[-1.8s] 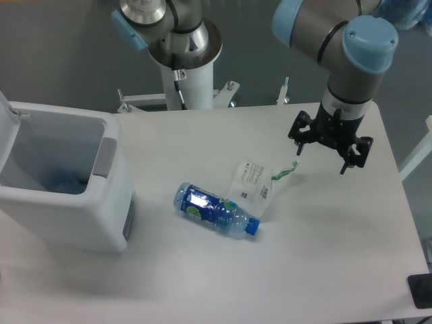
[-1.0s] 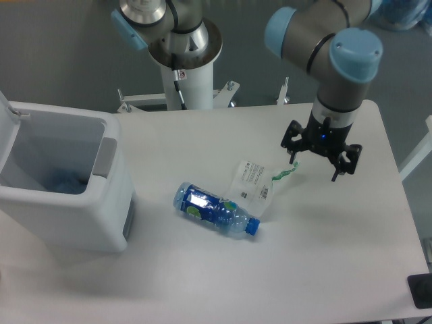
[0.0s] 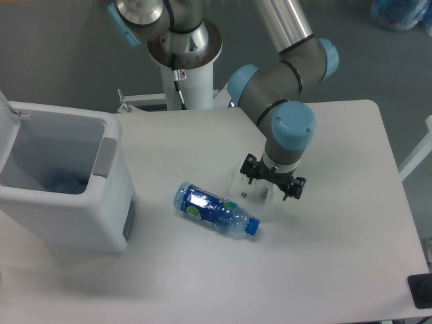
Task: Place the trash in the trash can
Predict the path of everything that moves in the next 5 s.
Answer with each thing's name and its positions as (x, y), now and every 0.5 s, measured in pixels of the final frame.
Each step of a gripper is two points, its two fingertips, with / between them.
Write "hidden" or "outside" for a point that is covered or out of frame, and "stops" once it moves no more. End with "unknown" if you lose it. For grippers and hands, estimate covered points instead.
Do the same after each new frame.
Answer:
white plastic bag with green stripe: (255, 185) (256, 185) (256, 186) (251, 186) (241, 185) (223, 179) (137, 140) (77, 133) (52, 144) (41, 153) (46, 164)
gripper: (281, 197)/(249, 182) (266, 188)/(266, 188) (268, 189)/(268, 189) (274, 191)/(274, 191) (277, 181)/(277, 181) (240, 165)/(240, 165) (145, 125)/(145, 125) (79, 109)/(79, 109) (51, 142)/(51, 142) (25, 129)/(23, 126) (57, 149)/(25, 108)

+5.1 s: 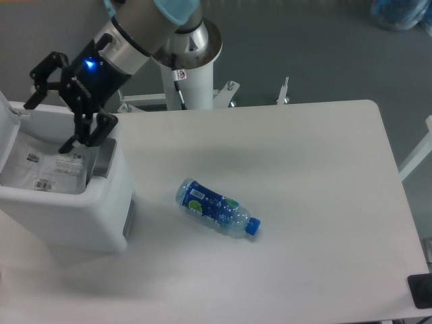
blue plastic bottle: (217, 207) (217, 207) (217, 207) (217, 207) (217, 207) (217, 207) (217, 207) (217, 207) (216, 209) (217, 212) (217, 219)
gripper: (59, 151)/(27, 110) (169, 157)/(125, 125) (278, 182)/(236, 162) (313, 189)/(275, 174) (292, 212)/(260, 192) (248, 218)/(229, 188) (194, 216)/(192, 183) (192, 208)/(196, 175) (189, 208)/(194, 176) (185, 216)/(189, 188) (184, 219)/(185, 196)

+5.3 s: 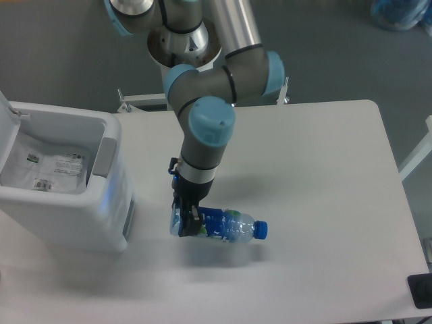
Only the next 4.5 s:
white plastic bag with green stripe: (47, 166) (47, 166) (47, 166) (47, 166) (47, 166) (47, 166) (47, 174) (57, 171) (60, 168) (60, 167)
blue plastic bottle: (216, 225) (219, 235) (190, 227) (117, 180) (63, 129) (29, 118) (47, 153) (59, 164) stops
gripper: (180, 233)/(175, 210) (198, 256)/(175, 233) (191, 255)/(155, 228) (106, 197)/(67, 157) (40, 124)/(11, 78) outside outside (6, 132)/outside (123, 141)/(85, 94) (271, 164)/(221, 136)

